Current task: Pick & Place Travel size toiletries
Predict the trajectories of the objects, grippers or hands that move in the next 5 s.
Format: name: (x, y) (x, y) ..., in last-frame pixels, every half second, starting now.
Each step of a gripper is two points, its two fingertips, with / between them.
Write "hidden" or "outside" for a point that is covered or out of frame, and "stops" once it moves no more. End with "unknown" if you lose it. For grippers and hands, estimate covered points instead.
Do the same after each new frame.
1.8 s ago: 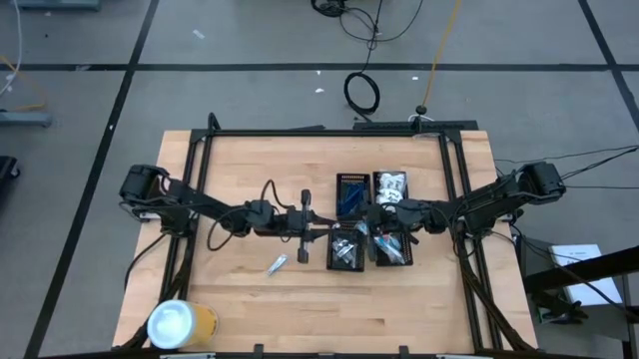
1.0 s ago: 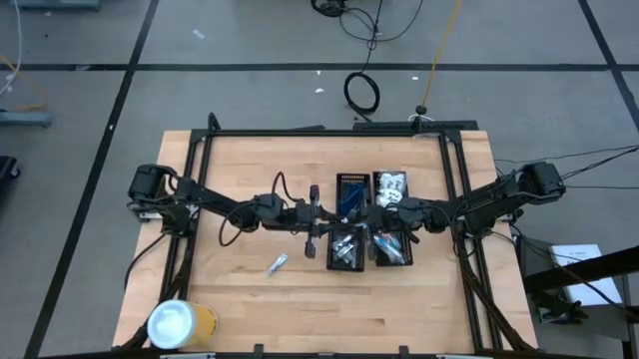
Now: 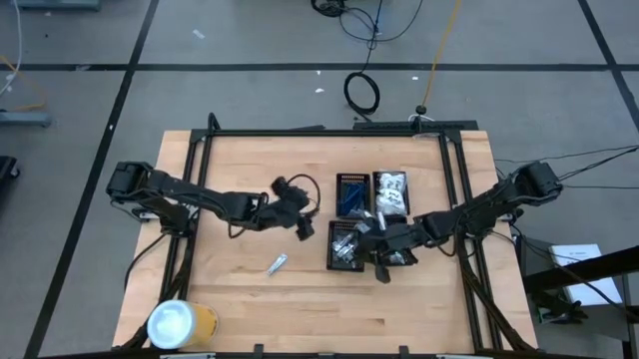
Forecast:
small white toothpaste tube: (278, 263) (278, 263) hidden hidden hidden (330, 238) (344, 235) (348, 236) (348, 237) (344, 241) (342, 243)
robot's left gripper: (312, 192)/(321, 209) (289, 220)/(296, 232) (286, 245)/(291, 256) (267, 267)/(273, 276) (268, 268)/(269, 269) (306, 246)/(306, 247) (339, 240)/(339, 242) (342, 241)/(342, 243) (341, 239)/(341, 246) (312, 214)/(312, 236) (295, 200)/(298, 219)
robot's right gripper: (350, 259)/(350, 256) (346, 258)/(346, 253) (344, 261)/(343, 247) (347, 257)/(344, 242) (348, 257)/(345, 242) (345, 250)/(344, 235) (340, 249)/(338, 231) (339, 244)/(339, 234) (339, 240)/(339, 236) (345, 243)/(345, 239) (347, 246)/(347, 242)

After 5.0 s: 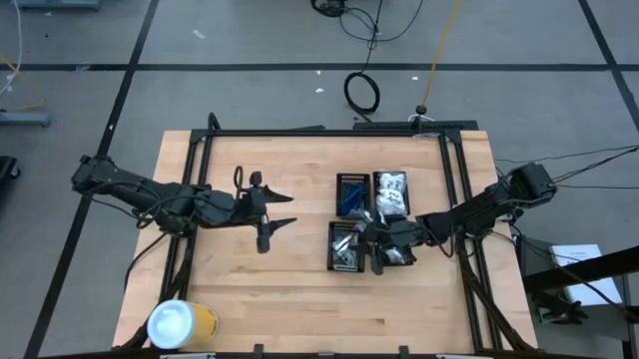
robot's left gripper: (295, 200)/(298, 219) (295, 197)/(298, 214) (267, 184)/(271, 200) (243, 181)/(246, 194) (235, 182)/(239, 195) (236, 184)/(239, 197) (236, 185)/(239, 197) (248, 199)/(249, 212) stops
robot's right gripper: (347, 246)/(347, 242) (344, 254)/(344, 238) (364, 253)/(358, 234) (396, 230)/(393, 211) (407, 213)/(406, 196) (403, 209)/(403, 193) (400, 212)/(400, 196) stops

